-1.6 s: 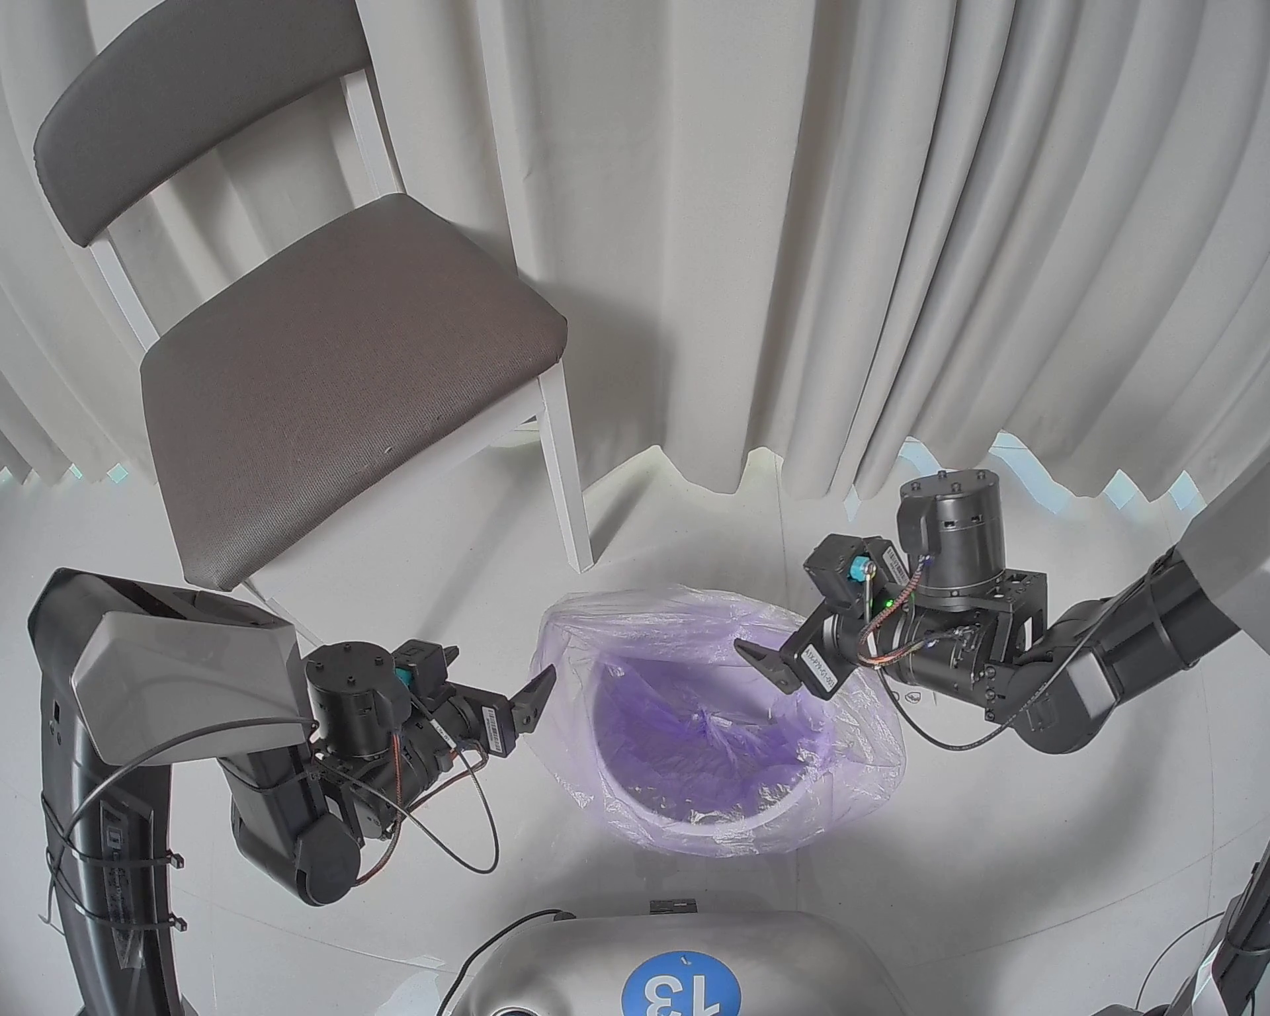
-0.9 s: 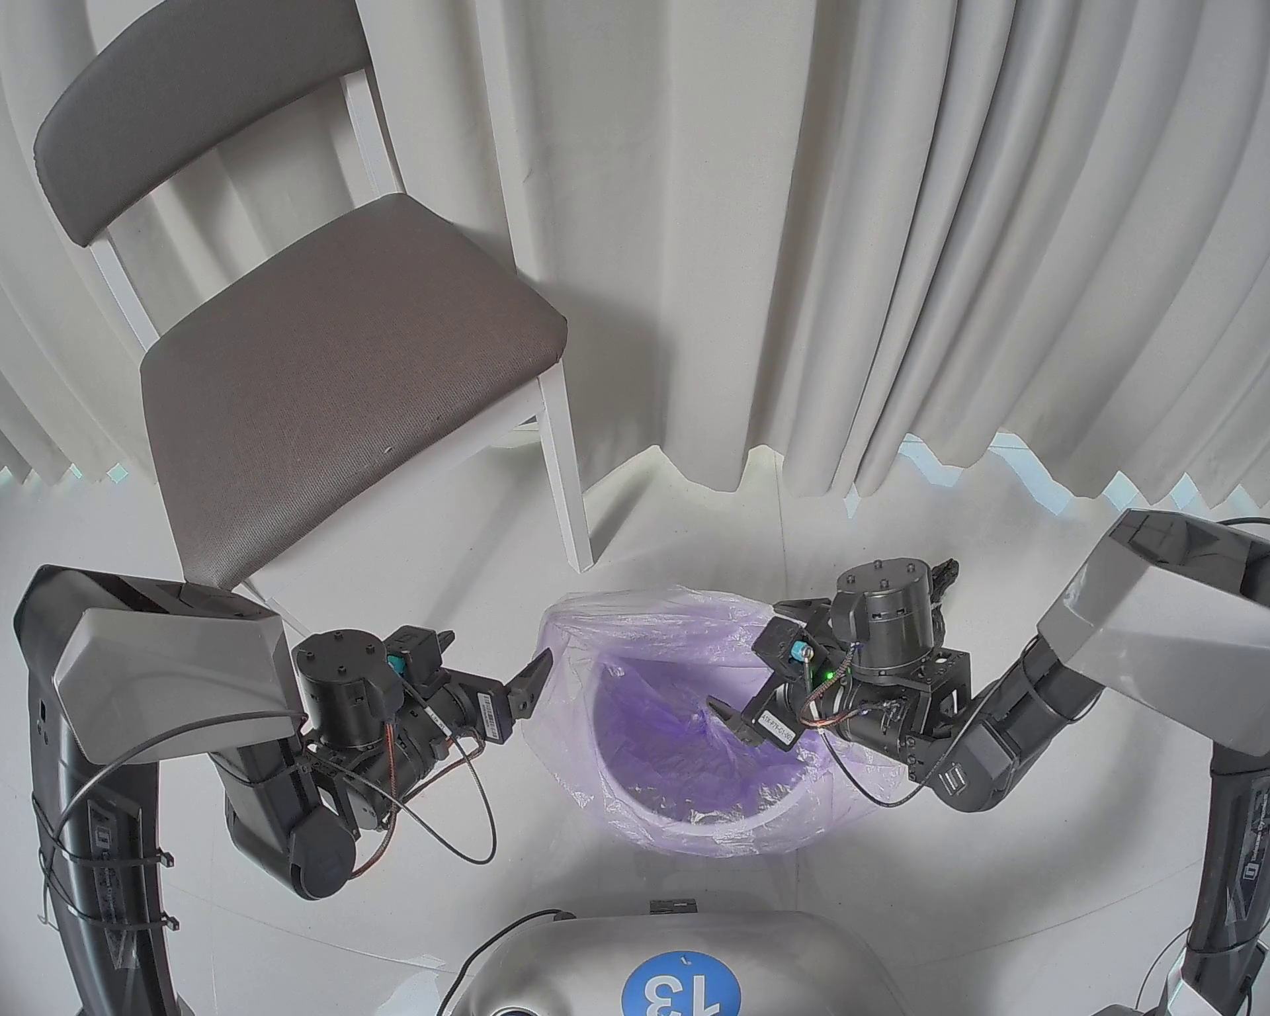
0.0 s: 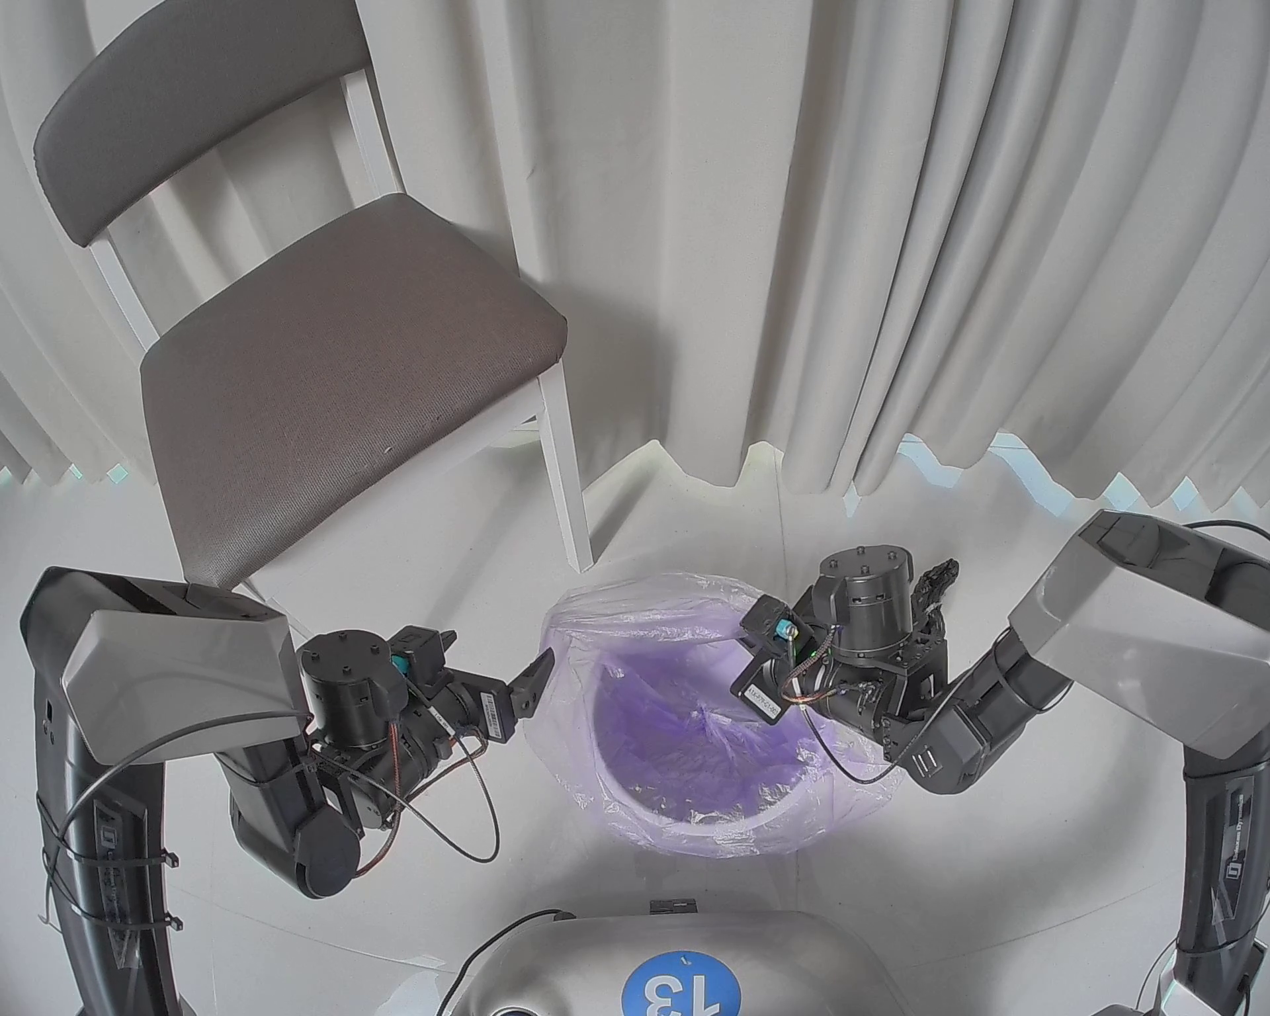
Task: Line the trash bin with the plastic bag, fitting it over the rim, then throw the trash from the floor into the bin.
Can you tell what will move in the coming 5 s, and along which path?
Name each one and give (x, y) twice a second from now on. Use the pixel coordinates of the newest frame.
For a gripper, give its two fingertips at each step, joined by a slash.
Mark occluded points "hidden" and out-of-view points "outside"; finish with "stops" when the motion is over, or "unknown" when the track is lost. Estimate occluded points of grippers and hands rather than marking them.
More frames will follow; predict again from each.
purple plastic bag: (710, 716) (712, 702) (714, 687) (713, 688) (710, 693) (709, 699) (711, 710) (714, 722) stops
robot's left gripper: (459, 641)/(551, 662) (460, 644)/(552, 665) (462, 644)/(554, 666) (463, 641)/(557, 661) (501, 585)/(595, 606) (508, 580)/(597, 598) (503, 587)/(588, 603) (512, 612)/(596, 630) (521, 626)/(602, 644) (497, 612)/(577, 626) (475, 659)/(558, 682)
robot's right gripper: (737, 629)/(741, 625) (741, 545)/(744, 542) (751, 529)/(756, 525) (715, 585)/(789, 518) (753, 600)/(829, 534) (764, 593)/(839, 532) (774, 588)/(846, 530) (790, 601)/(860, 545) (786, 616)/(854, 565) (800, 602)/(869, 553) (854, 651)/(923, 590)

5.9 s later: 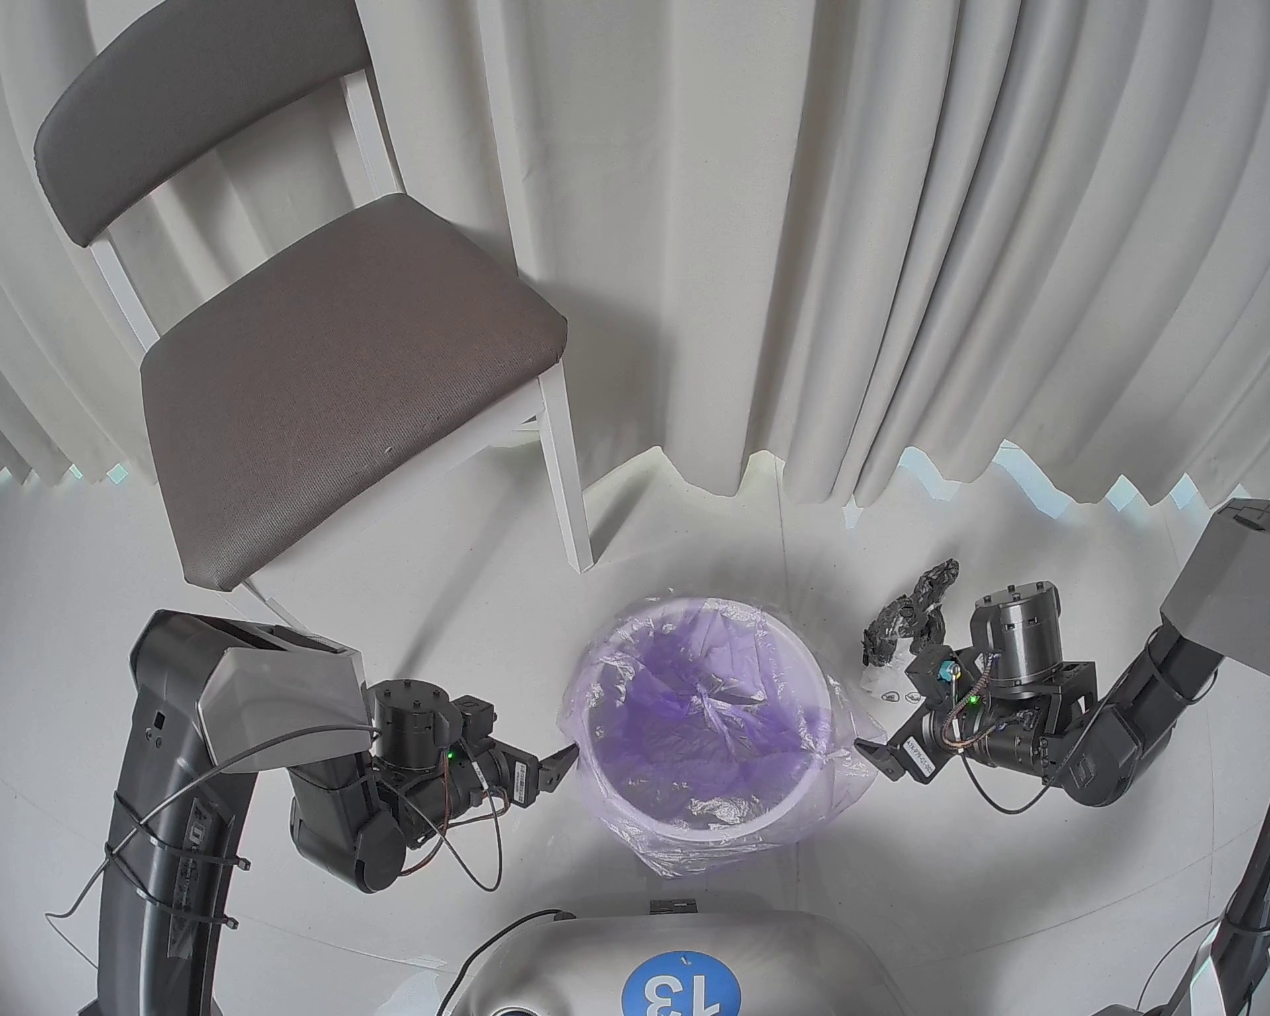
robot's left gripper: (500, 720)/(577, 752) (500, 705)/(574, 741) (515, 690)/(586, 723) (530, 668)/(599, 703) (478, 700)/(544, 742) (494, 724)/(549, 789) (547, 698)/(589, 771) (575, 734)/(579, 741) (559, 738)/(570, 758) (582, 720)/(617, 795) (611, 742)/(614, 750)
robot's right gripper: (858, 747)/(926, 672) (825, 754)/(892, 684) (815, 719)/(880, 658) (812, 718)/(872, 662) (832, 725)/(890, 668) (893, 718)/(955, 654) (928, 723)/(971, 637) (939, 713)/(981, 629) (935, 724)/(977, 639) stops

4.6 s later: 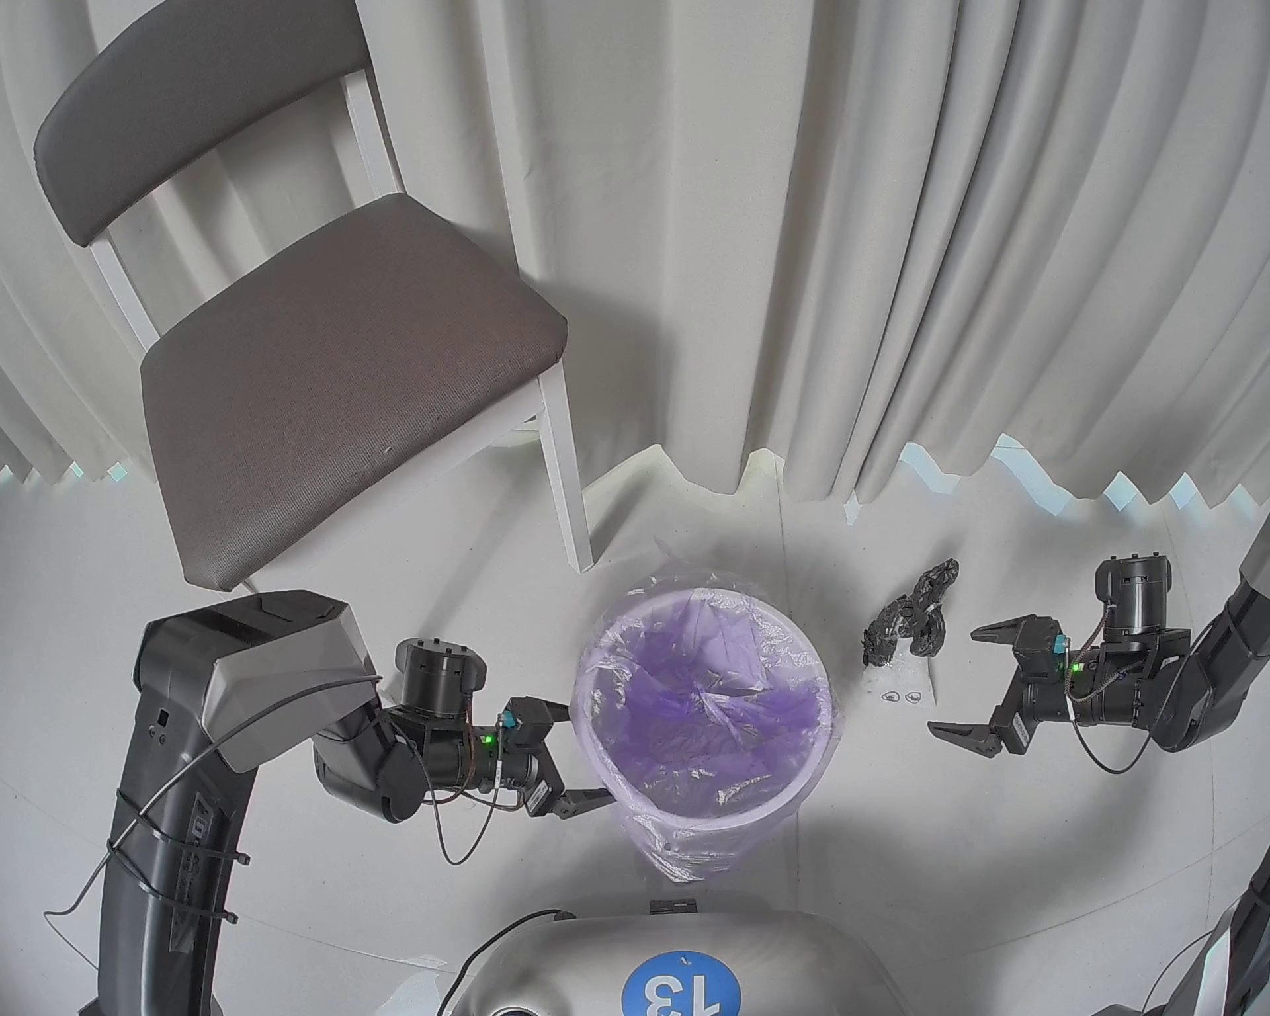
round white trash bin: (707, 710) (716, 696) (718, 696) stops
robot's left gripper: (589, 722)/(623, 797) (610, 741)/(612, 744) (582, 708)/(585, 713) (578, 677)/(609, 751) (605, 708)/(607, 715) (596, 684)/(598, 688) (598, 687)/(600, 690) (593, 658)/(618, 721) (531, 674)/(562, 744) (465, 656)/(517, 734) (432, 610)/(513, 676)
robot's right gripper: (931, 728)/(973, 643) (931, 727)/(971, 642) (927, 722)/(968, 638) (924, 719)/(964, 635) (921, 723)/(961, 638) (917, 719)/(956, 635) (923, 682)/(967, 608) (952, 634)/(1002, 577) (969, 627)/(1023, 578) (987, 625)/(1053, 610) (981, 618)/(1050, 621)

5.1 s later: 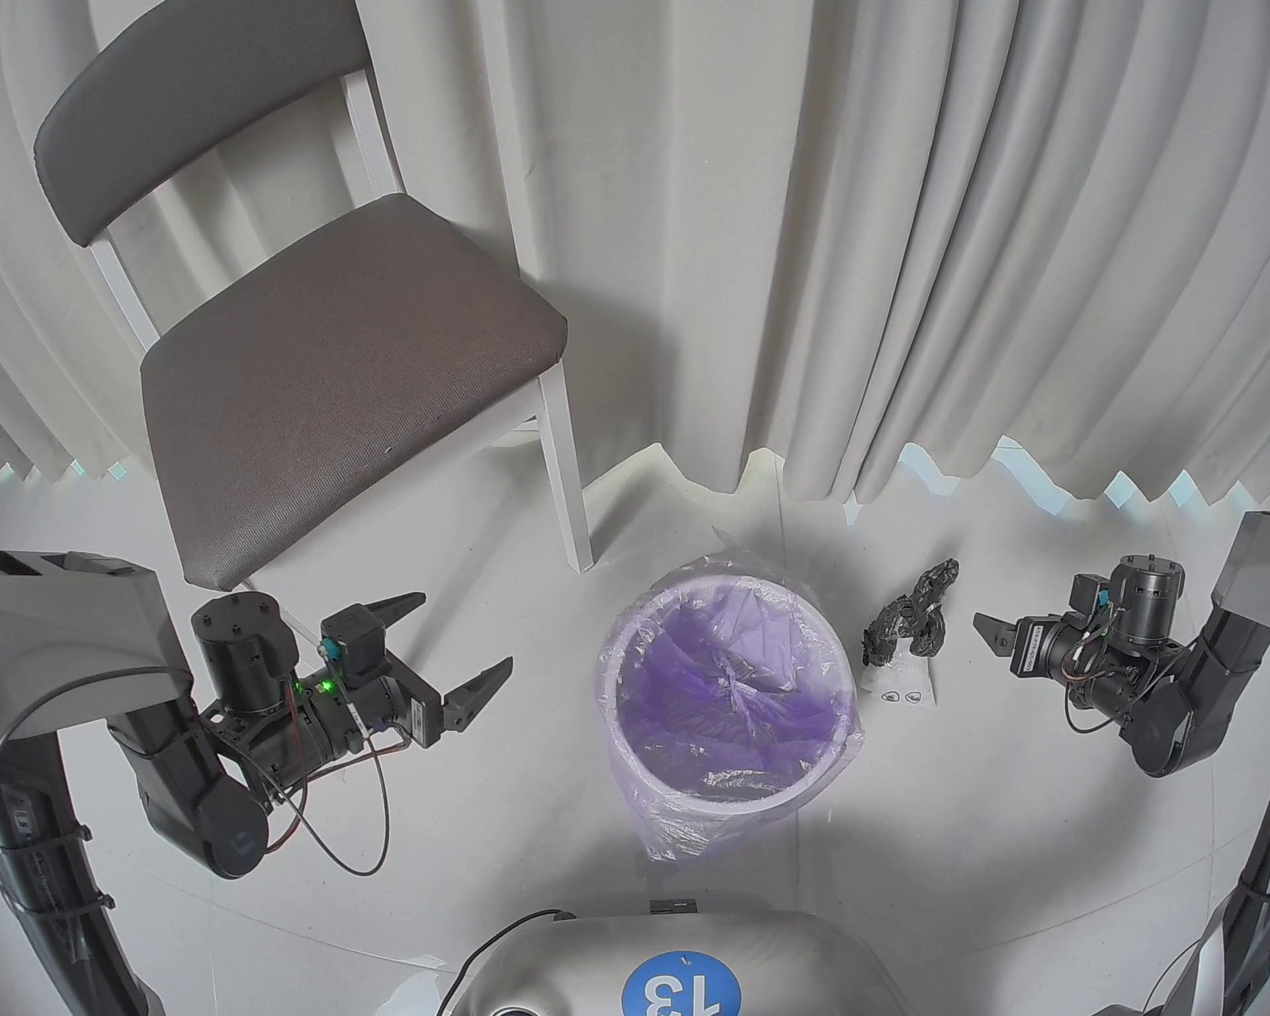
crumpled black plastic trash: (909, 613) (909, 613) (909, 613) (909, 613) (909, 613) (909, 613) (909, 613) (911, 616) (921, 630) (941, 629) (1001, 594)
white printed wrapper: (899, 677) (899, 677) (899, 677) (899, 677) (899, 677) (899, 677) (899, 677) (903, 680) (919, 685) (939, 686) (994, 655)
robot's left gripper: (424, 600)/(507, 666) (391, 519)/(484, 581) (249, 407)/(339, 427) (161, 344)/(250, 348) (173, 347)/(263, 354) (174, 343)/(264, 351) (172, 353)/(262, 362) (173, 356)/(263, 367) (174, 364)/(266, 379) (188, 356)/(282, 375) (219, 376)/(319, 409)
robot's right gripper: (981, 616)/(1050, 619) (972, 561)/(1052, 551) (947, 563)/(1029, 553) (922, 614)/(997, 612) (888, 607)/(957, 623) (887, 600)/(952, 621) (886, 611)/(949, 634) (896, 624)/(937, 638) (914, 633)/(918, 635) (932, 635)/(936, 636) (1002, 593)/(1006, 595)

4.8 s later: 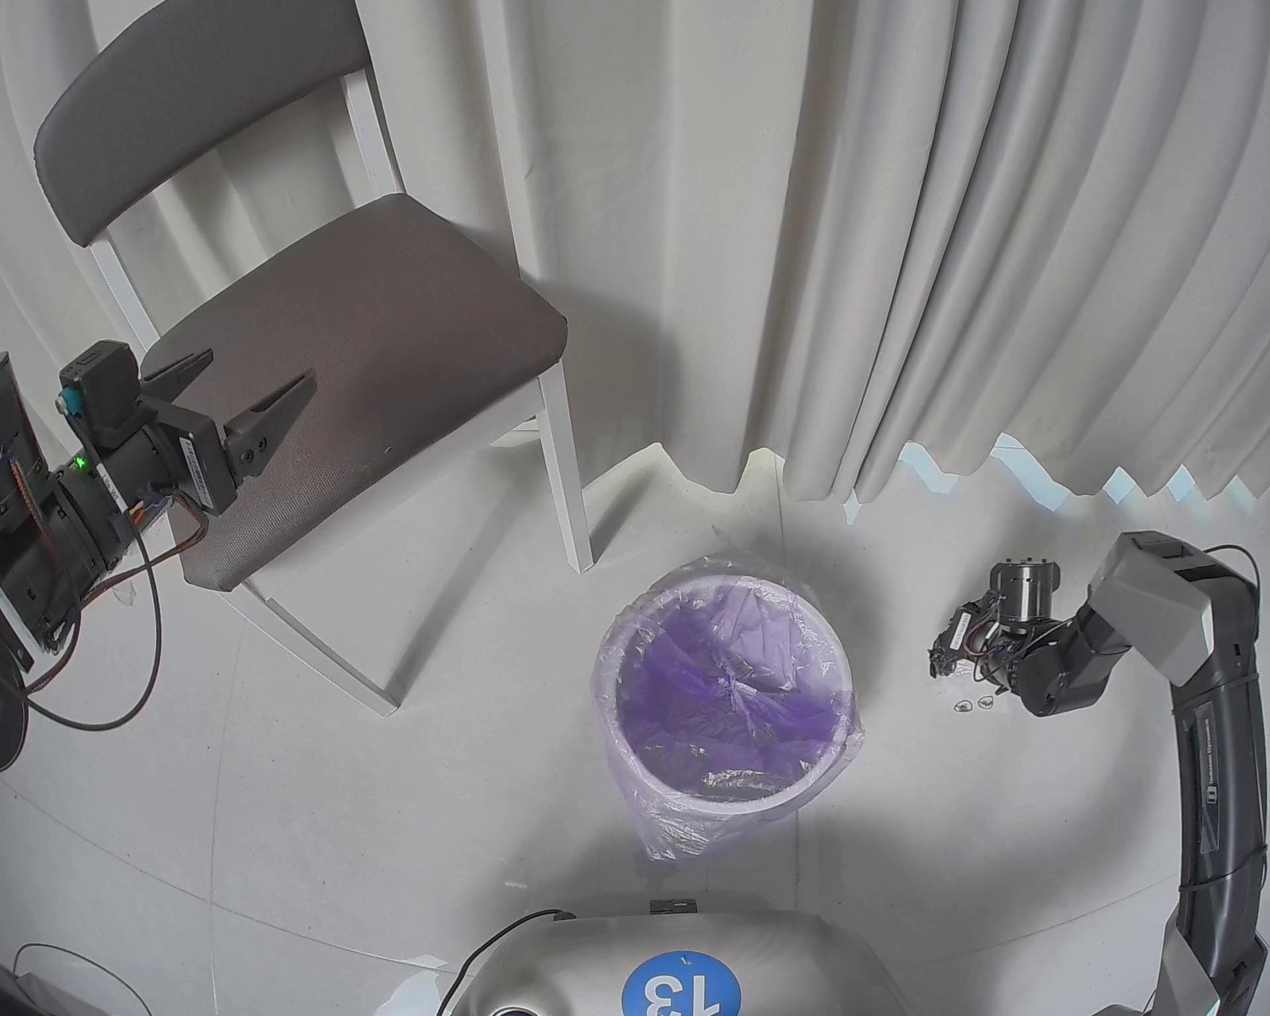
crumpled black plastic trash: (972, 627) (1043, 543) (1085, 487) (1036, 476) (935, 526) (838, 594) (772, 620) (716, 660) (692, 699) stops
white printed wrapper: (968, 685) (1034, 611) (1073, 564) (1034, 564) (943, 610) (854, 667) (795, 696) (750, 727) (735, 749) stops
robot's left gripper: (215, 363)/(314, 391) (228, 421)/(331, 467) (231, 511)/(337, 587) (278, 554)/(386, 637) (298, 562)/(407, 645) (306, 568)/(415, 650) (308, 571)/(417, 653) (313, 576)/(421, 659) (318, 592)/(427, 679) (392, 688)/(496, 750) (504, 738)/(591, 737)
robot's right gripper: (973, 626)/(977, 628) (1043, 540)/(1047, 542) (1089, 484)/(1093, 485) (1021, 489)/(1026, 489) (911, 565)/(917, 561) (809, 632)/(815, 626) (732, 648)/(738, 643) (696, 692)/(752, 638) (705, 694)/(784, 620) (827, 744)/(901, 661) (924, 730)/(1000, 641)

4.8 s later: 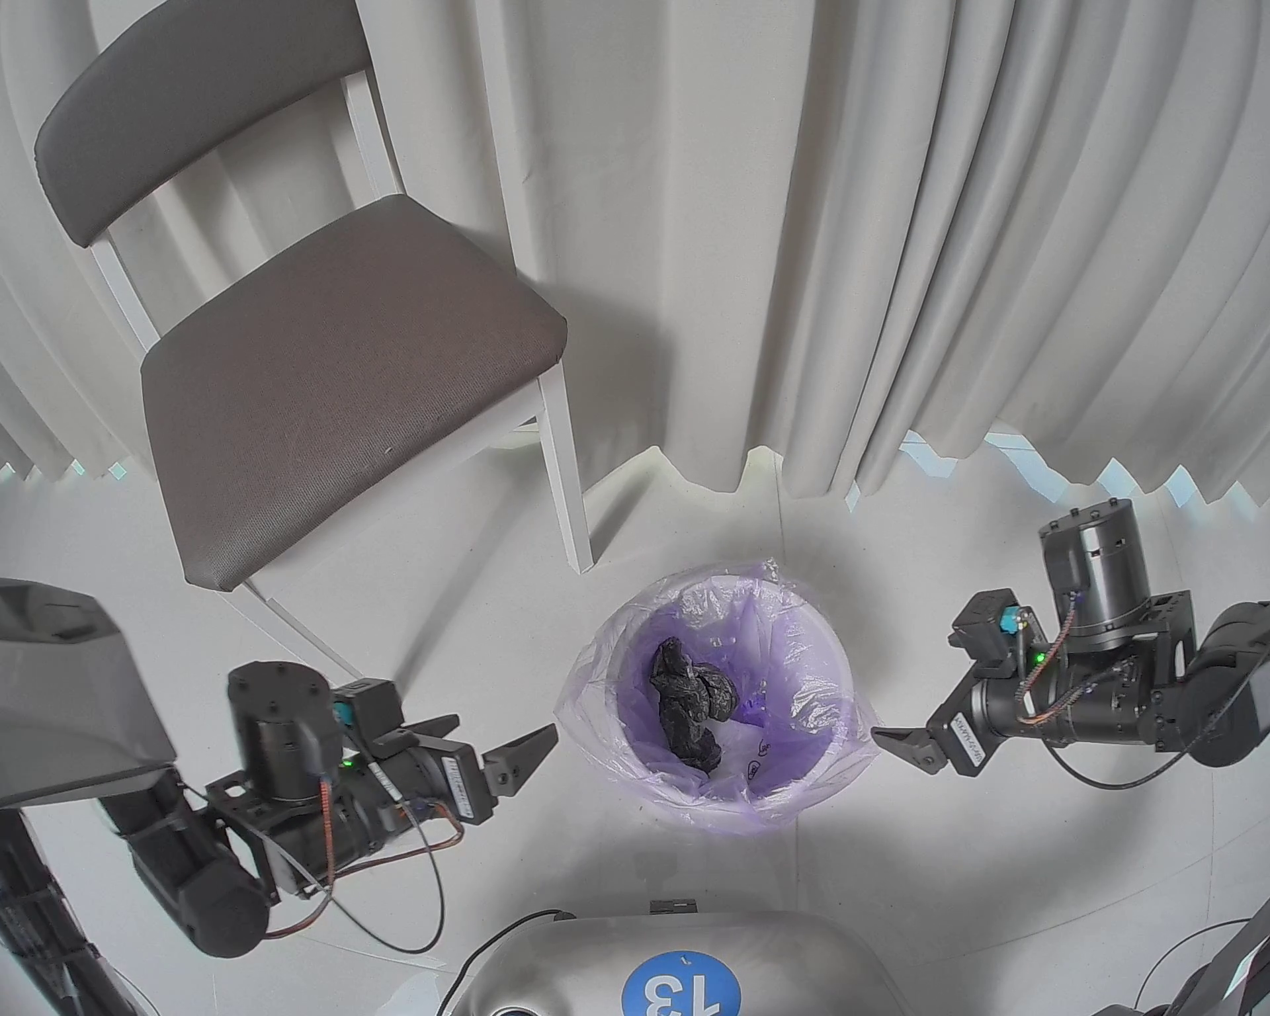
purple plastic bag: (718, 698) (718, 698) (720, 698) (709, 706) (690, 719) (684, 722) (678, 721) stops
round white trash bin: (728, 695) (728, 695) (728, 695) (716, 701) (694, 714) (689, 718) stops
crumpled black plastic trash: (690, 702) (690, 702) (690, 702) (678, 708) (656, 719) (651, 723) (646, 726) (644, 725) (642, 721) (638, 715) (641, 704)
white printed wrapper: (736, 752) (736, 752) (736, 752) (722, 758) (698, 770) (695, 774) (696, 774) (694, 774) (678, 772) (658, 764) (651, 758)
robot's left gripper: (470, 729)/(563, 741) (533, 739)/(616, 734) (566, 722)/(644, 717) (586, 718)/(612, 715) (567, 720)/(577, 719) (543, 732)/(598, 727) (501, 734)/(573, 725) (528, 732)/(532, 731) (493, 743)/(497, 744) (521, 715)/(524, 717) (549, 682)/(552, 683)
robot's right gripper: (888, 734)/(963, 646) (948, 735)/(1024, 646) (959, 729)/(1034, 640) (962, 730)/(1038, 641) (970, 731)/(1045, 642) (970, 739)/(1044, 650) (970, 739)/(1044, 649) (975, 734)/(1049, 642) (978, 731)/(1051, 637) (960, 740)/(1030, 645) (932, 730)/(997, 644)

